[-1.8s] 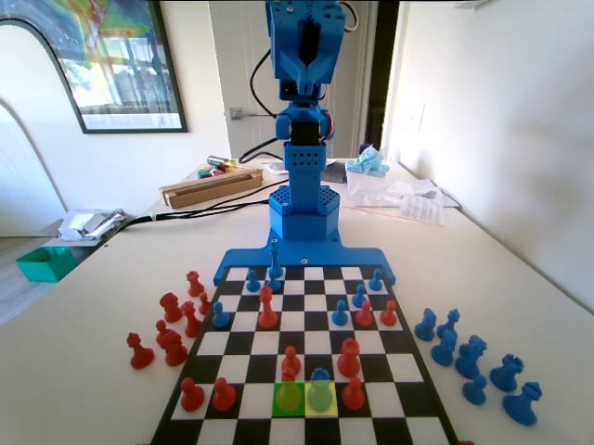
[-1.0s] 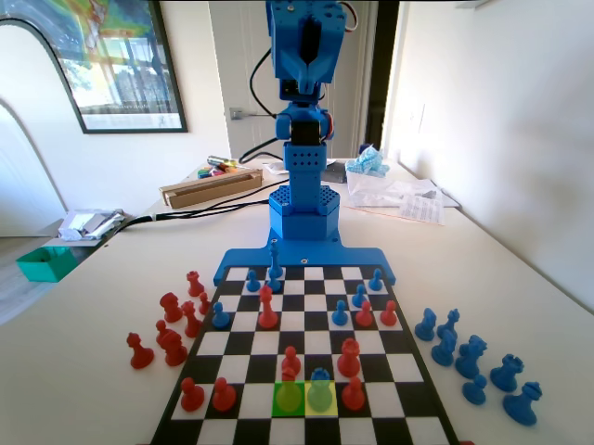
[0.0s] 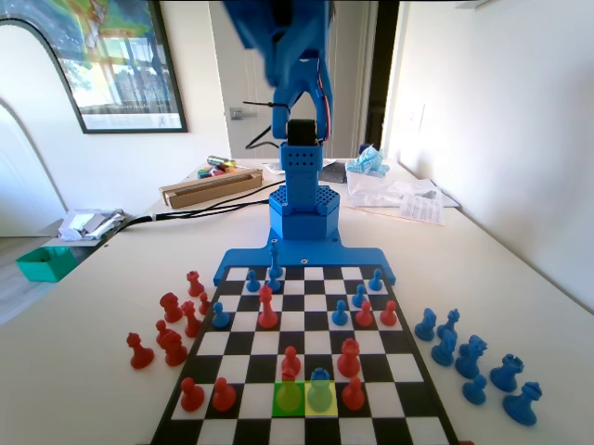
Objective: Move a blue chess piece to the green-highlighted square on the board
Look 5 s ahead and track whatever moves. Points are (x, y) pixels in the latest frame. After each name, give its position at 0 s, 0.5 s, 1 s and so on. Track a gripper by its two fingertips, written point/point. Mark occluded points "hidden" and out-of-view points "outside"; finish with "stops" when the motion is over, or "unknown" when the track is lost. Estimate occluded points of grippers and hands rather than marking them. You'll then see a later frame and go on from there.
red chess bishop: (289, 391) (289, 391) (289, 391) (289, 391) (289, 391) (289, 391) (289, 391) (289, 391) (288, 391) (222, 339) (139, 273)
gripper: (266, 128)/(266, 128) (222, 278)/(233, 280) (252, 376)/(270, 380) (271, 405)/(290, 409) (281, 411)/(299, 414) (287, 413)/(304, 416) (283, 414)/(300, 418) (283, 419)/(298, 422) (283, 424)/(287, 425) (254, 385)/(258, 386) (116, 307)/(118, 308)

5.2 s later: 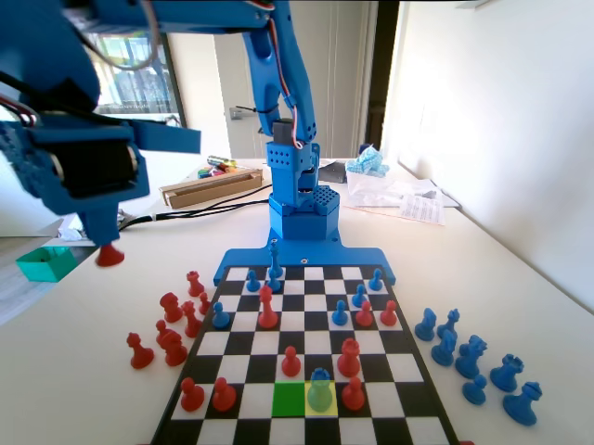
red chess bishop: (106, 247) (121, 283) (142, 307) (151, 310) stops
gripper: (102, 273)/(104, 274) (114, 301)/(115, 302) (138, 325)/(140, 326) (143, 327)/(149, 332) (162, 291)/(172, 295) (140, 293)/(154, 299) (260, 375)/(282, 377) (316, 408)/(336, 407) (313, 427)/(334, 426) (313, 418)/(332, 417) (313, 423)/(332, 422)

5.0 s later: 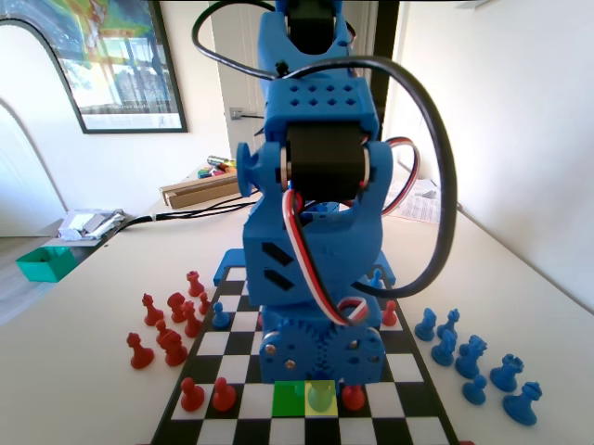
blue chess rook: (320, 391) (320, 391) (321, 391) (299, 384) (292, 388) (291, 396) stops
gripper: (313, 423)/(332, 422) (315, 426)/(332, 426) (318, 429)/(326, 429) (299, 414)/(306, 414) (276, 426)/(283, 426) (285, 432)/(293, 432) (283, 438)/(304, 438) (283, 410)/(310, 409) (262, 334)/(284, 334) (273, 122)/(273, 122) (302, 106)/(302, 106)

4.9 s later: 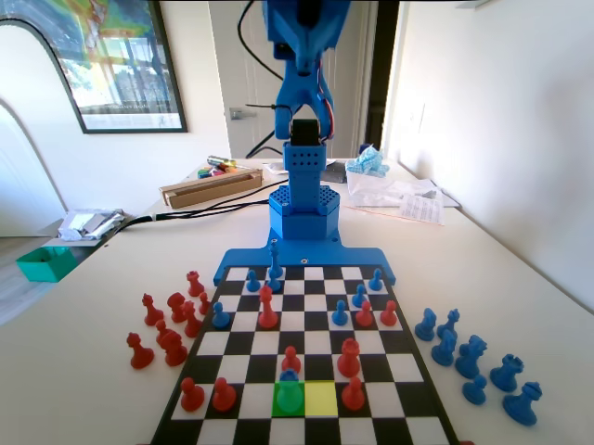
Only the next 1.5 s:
gripper: (298, 99)/(298, 99) (302, 123)/(302, 123) (302, 114)/(302, 114) (301, 113)/(301, 113)

